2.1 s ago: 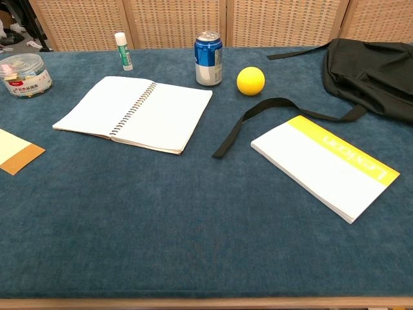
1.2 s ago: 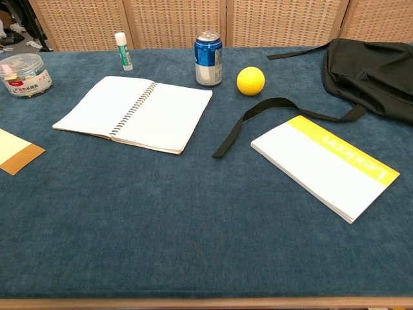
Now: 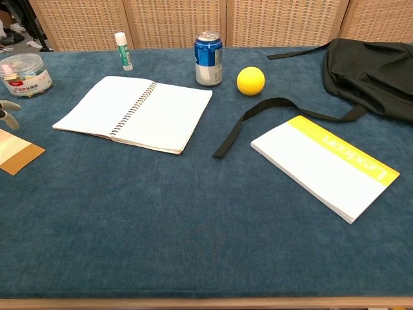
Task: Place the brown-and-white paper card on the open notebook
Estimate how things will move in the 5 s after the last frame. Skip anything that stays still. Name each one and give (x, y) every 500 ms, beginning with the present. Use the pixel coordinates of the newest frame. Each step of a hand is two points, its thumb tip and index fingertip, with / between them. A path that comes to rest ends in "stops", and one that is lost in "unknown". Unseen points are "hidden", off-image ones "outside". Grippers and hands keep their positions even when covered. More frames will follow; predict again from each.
brown-and-white paper card: (1, 145) (1, 138) (15, 78) (101, 41) (141, 88) (141, 107) (151, 109) stops
five-fingered robot hand: (0, 138)/(19, 129) (0, 133)/(15, 127) (9, 66)/(35, 66) (91, 33)/(123, 31) (134, 79)/(163, 80) (134, 96)/(163, 99) (130, 94)/(193, 86) (137, 98)/(185, 66) (136, 99)/(160, 49) (152, 88)/(156, 50) (169, 90)/(165, 59)

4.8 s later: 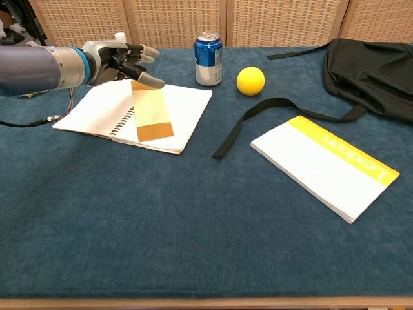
brown-and-white paper card: (151, 109) (151, 109) (155, 111) (162, 114) (164, 114) (164, 114) (164, 114) (163, 114) (159, 112) (156, 111) (152, 110)
five-fingered robot hand: (164, 85)/(159, 54) (177, 97)/(172, 65) (185, 104)/(181, 71) (194, 111)/(194, 75) (197, 107)/(202, 64) (161, 145)/(188, 92) (142, 182)/(183, 123) (153, 196)/(193, 136) (140, 197)/(183, 140) (125, 197)/(175, 144) (113, 196)/(168, 148)

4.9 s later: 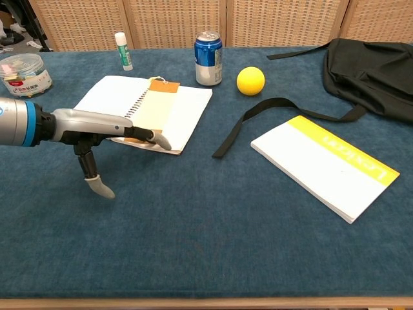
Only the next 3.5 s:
brown-and-white paper card: (154, 110) (144, 107) (152, 112) (157, 113) (159, 110) (154, 109) stops
five-fingered robot hand: (114, 197)/(170, 149) (106, 192)/(161, 145) (106, 202)/(168, 156) (107, 203)/(172, 160) (104, 196)/(169, 159) (98, 194)/(164, 155) (93, 181)/(161, 134) (36, 110)/(80, 60)

